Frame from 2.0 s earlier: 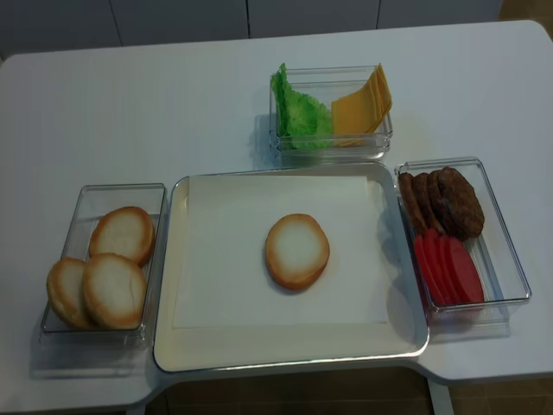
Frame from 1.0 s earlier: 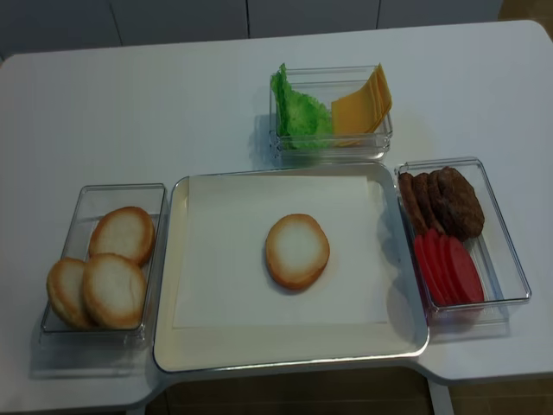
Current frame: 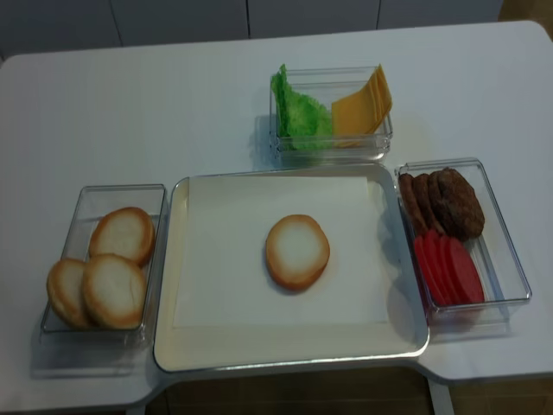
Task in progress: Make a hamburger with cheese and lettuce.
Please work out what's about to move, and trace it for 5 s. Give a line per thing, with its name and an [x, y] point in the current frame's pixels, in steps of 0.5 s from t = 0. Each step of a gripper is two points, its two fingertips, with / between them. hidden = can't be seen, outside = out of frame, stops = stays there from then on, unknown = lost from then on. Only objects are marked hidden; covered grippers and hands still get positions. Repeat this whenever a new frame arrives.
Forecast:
black robot gripper: outside outside outside [483, 113]/[487, 103] [361, 62]/[366, 54] [318, 67]/[324, 61] [284, 72]/[292, 70] [281, 80]/[290, 79] [277, 88]/[289, 87] [281, 95]/[287, 95] [281, 98]/[285, 98]

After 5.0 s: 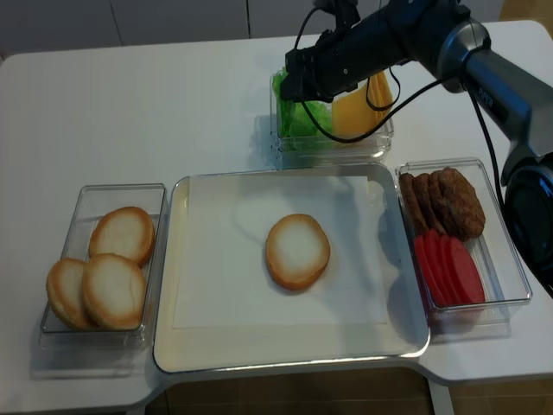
black robot gripper: [281, 98]/[285, 99] [285, 93]/[289, 94] [289, 88]/[294, 89] [292, 86]/[297, 86] [289, 90]/[296, 91] [286, 95]/[294, 95] [285, 98]/[294, 99] [289, 95]/[298, 96] [293, 92]/[301, 93] [291, 94]/[300, 95] [288, 103]/[294, 103]

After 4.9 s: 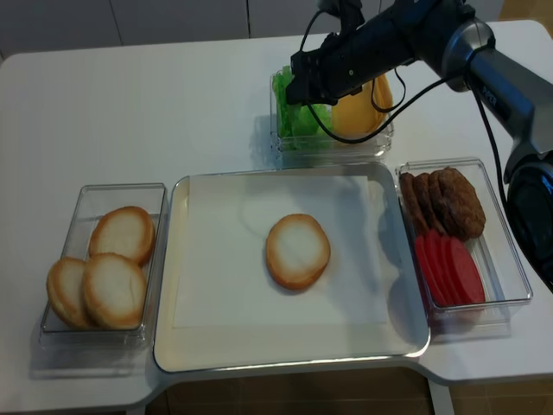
green lettuce leaf: [291, 105] [292, 106] [297, 88] [304, 69] [334, 36] [366, 110] [357, 168] [337, 201] [334, 211] [327, 225] [318, 236]
black robot gripper: [288, 103]/[294, 103] [290, 105]/[293, 105] [296, 84]/[300, 84] [307, 61]/[311, 61] [340, 18]/[345, 18] [369, 98]/[373, 98] [357, 158]/[362, 157] [337, 189]/[342, 189] [334, 200]/[339, 200] [320, 210]/[326, 210] [304, 225]/[309, 225]

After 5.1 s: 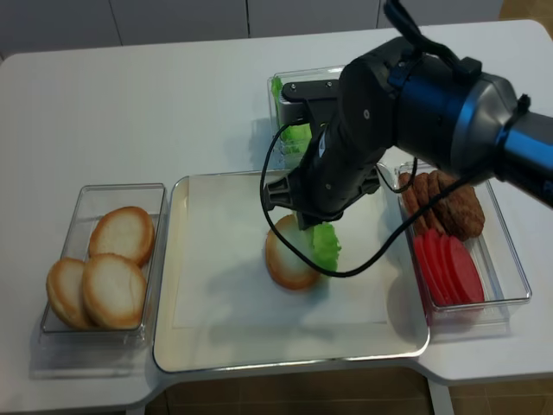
green lettuce leaf: [315, 239] [310, 242] [303, 245] [297, 247] [290, 250] stops
black robot gripper: [300, 228]/[305, 228] [294, 226]/[300, 226] [336, 204]/[351, 201] [379, 182]/[402, 177] [422, 161]/[454, 153] [507, 177]/[523, 171] outside outside outside outside outside

